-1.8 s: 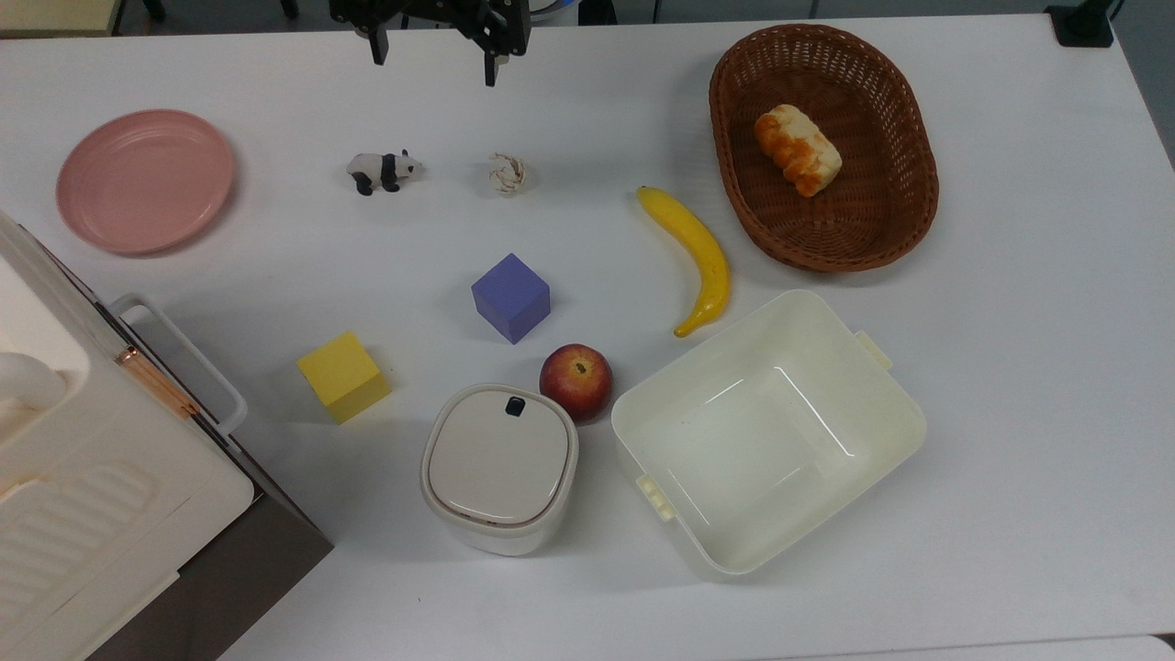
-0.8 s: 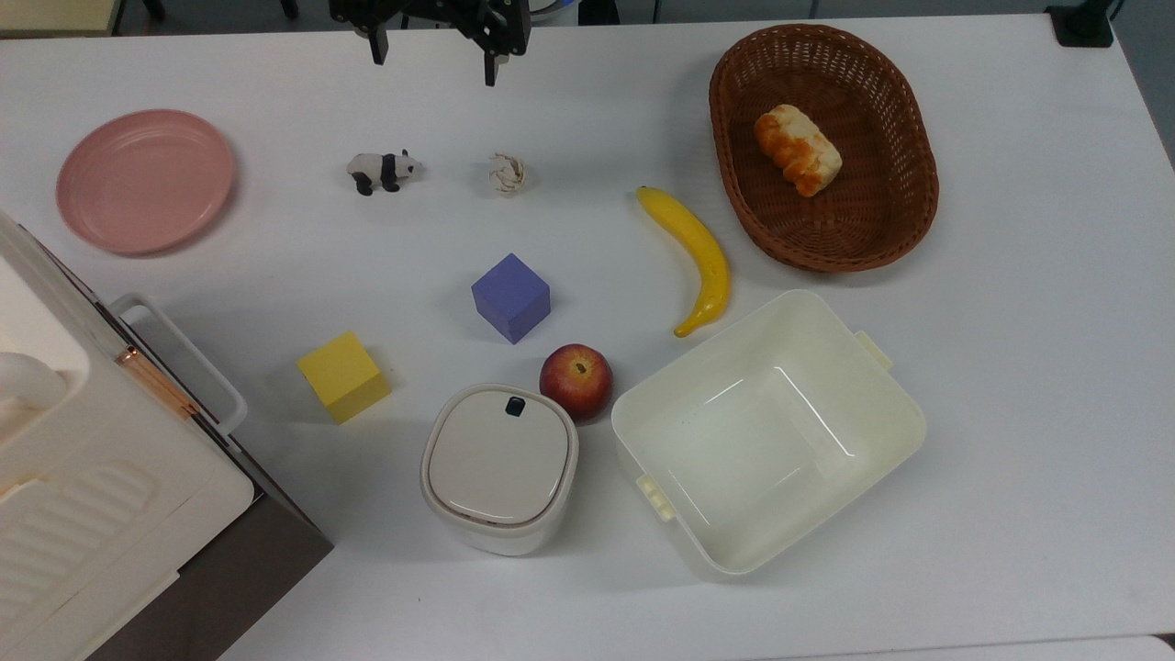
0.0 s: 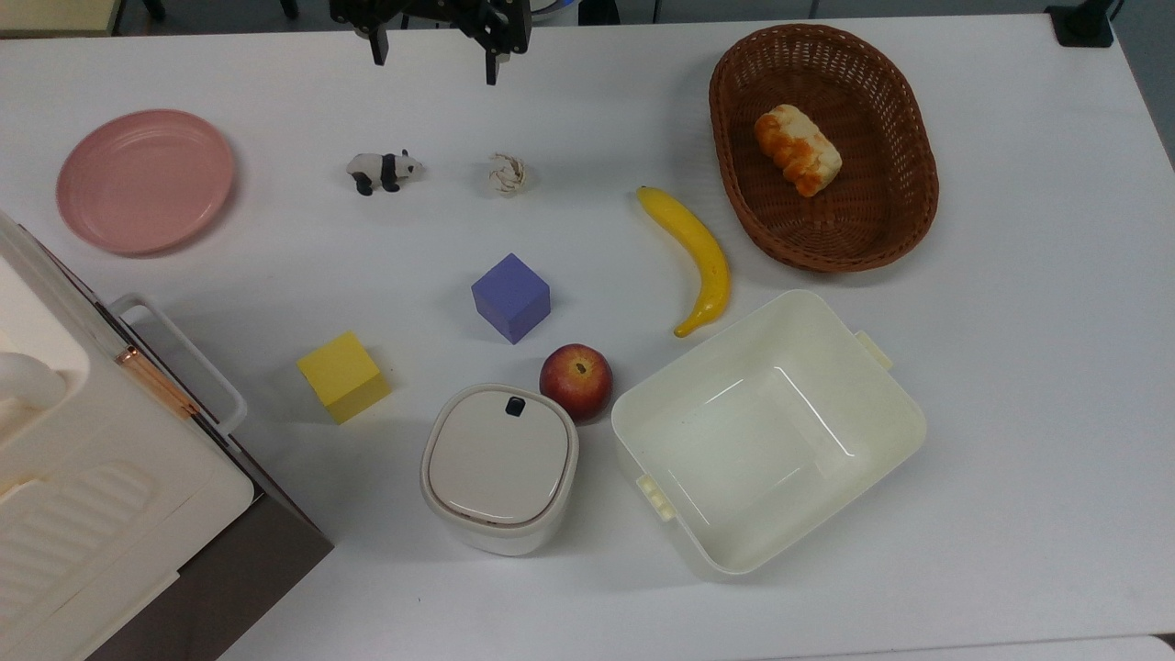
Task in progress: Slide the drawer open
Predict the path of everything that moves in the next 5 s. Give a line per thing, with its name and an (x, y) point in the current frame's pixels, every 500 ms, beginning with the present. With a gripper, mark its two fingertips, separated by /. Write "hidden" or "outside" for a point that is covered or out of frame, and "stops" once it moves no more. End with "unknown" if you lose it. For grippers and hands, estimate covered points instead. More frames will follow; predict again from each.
gripper: (387, 61)/(487, 79) (398, 62)/(499, 78) (397, 60)/(499, 77) (397, 61)/(499, 76) (374, 76)/(476, 59) (323, 107)/(421, 74) (312, 124)/(411, 93) (297, 135)/(398, 105) (248, 205)/(352, 180) (231, 265)/(335, 243) (209, 288)/(314, 268)

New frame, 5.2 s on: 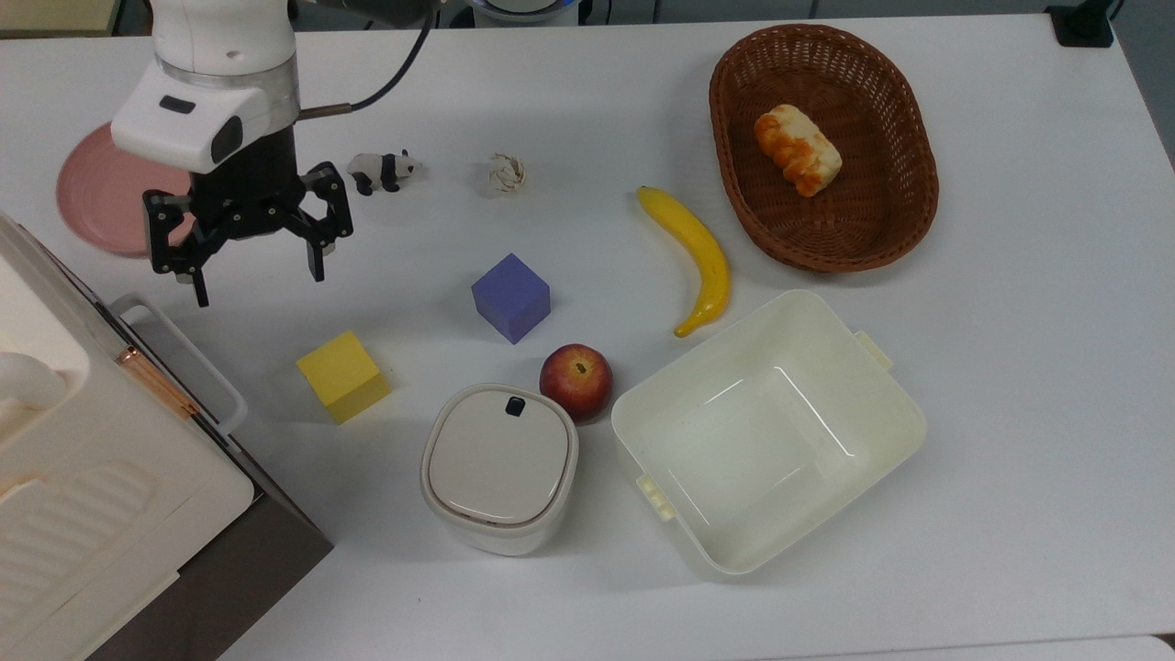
gripper: (205, 297)/(311, 277) (185, 336)/(290, 317) (169, 348)/(273, 325) (174, 354)/(276, 328) (178, 365)/(278, 338) (183, 370)/(281, 343) (190, 376)/(286, 348) (185, 376)/(282, 348) (181, 376)/(278, 348) (191, 380)/(253, 363) (196, 382)/(237, 370)

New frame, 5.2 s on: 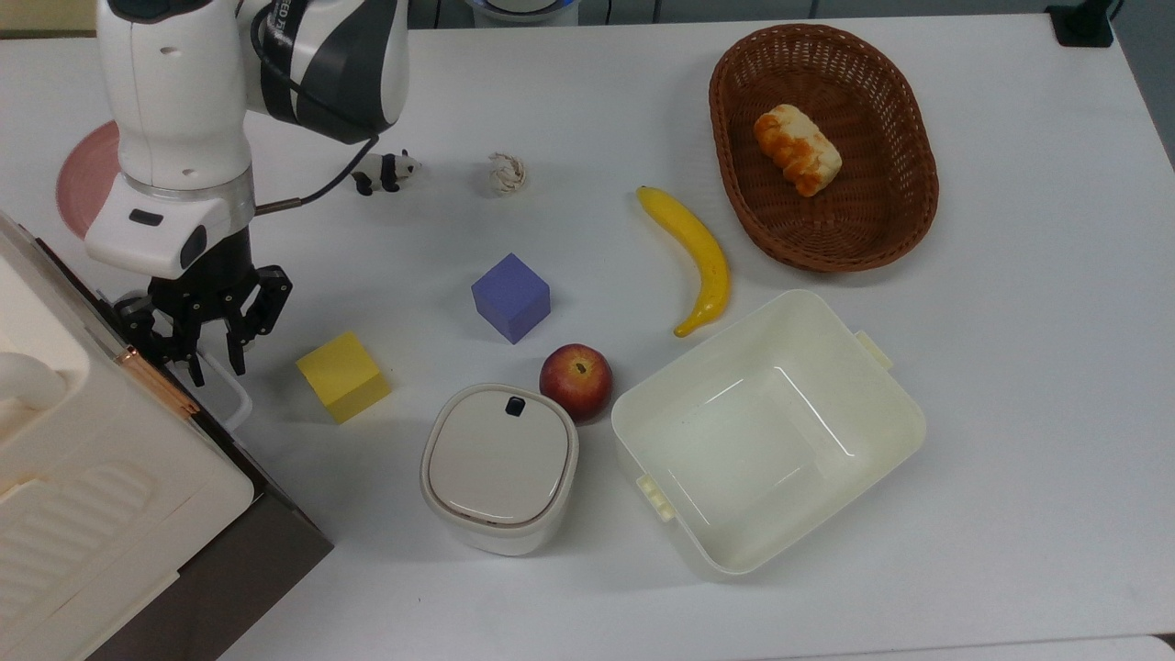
wooden drawer with white handle: (108, 413) (113, 410) (114, 409) (117, 408) (123, 407) (135, 403) (152, 396) (162, 390) (174, 383) (182, 378) (195, 369)
gripper: (198, 382)/(235, 371) (208, 380)/(226, 375) (208, 380)/(225, 375) (208, 380)/(225, 375) (210, 378)/(227, 373) (236, 373)/(252, 368) (248, 369)/(263, 363) (268, 372)/(283, 366) (280, 361)/(294, 355) (289, 356)/(301, 351) (302, 349)/(313, 343)

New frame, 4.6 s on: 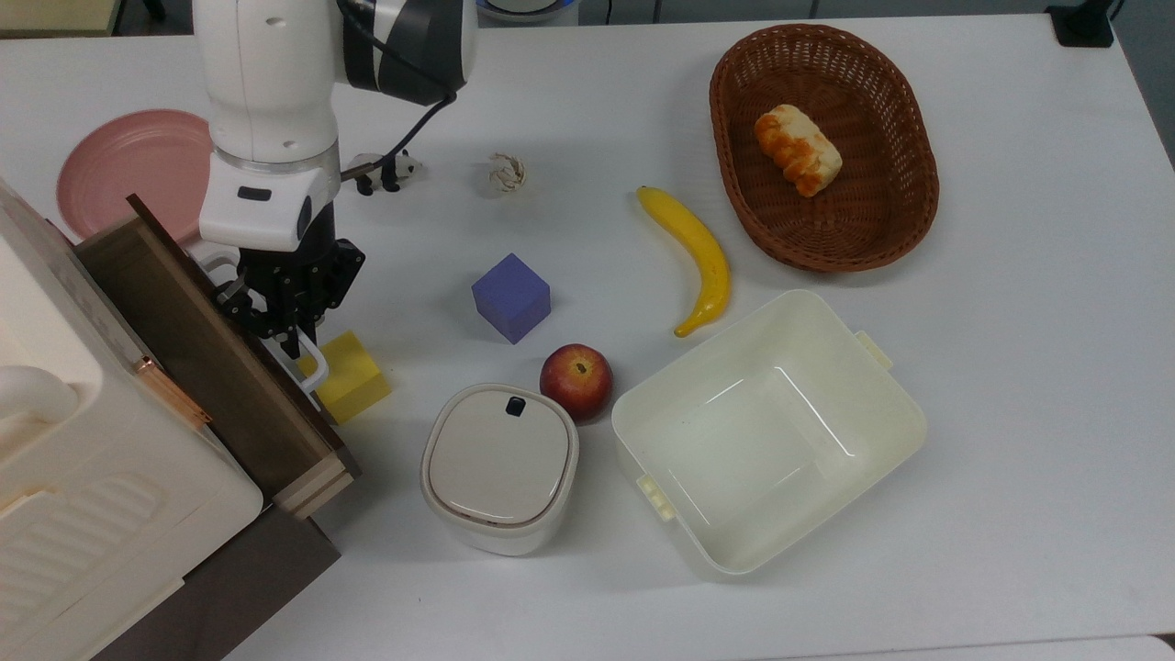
wooden drawer with white handle: (184, 376) (198, 367) (205, 362) (216, 354) (226, 348) (228, 347) (232, 344) stops
gripper: (291, 355)/(303, 350) (307, 345)/(318, 340) (315, 340)/(326, 334) (326, 330)/(337, 325) (341, 325)/(351, 320) (341, 325)/(352, 320) (351, 324)/(375, 312) (355, 316)/(391, 298) (354, 285)/(395, 265) (355, 220)/(410, 198) (385, 142)/(477, 115)

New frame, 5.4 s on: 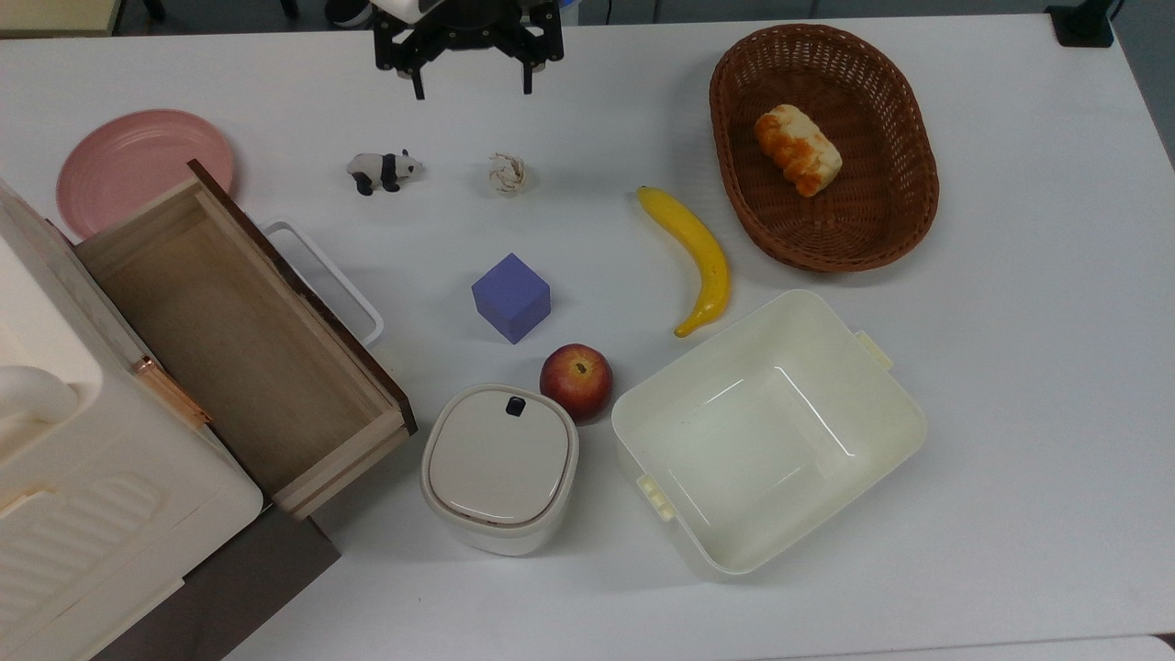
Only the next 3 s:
gripper: (425, 95)/(522, 91) (424, 68)/(522, 81) stops

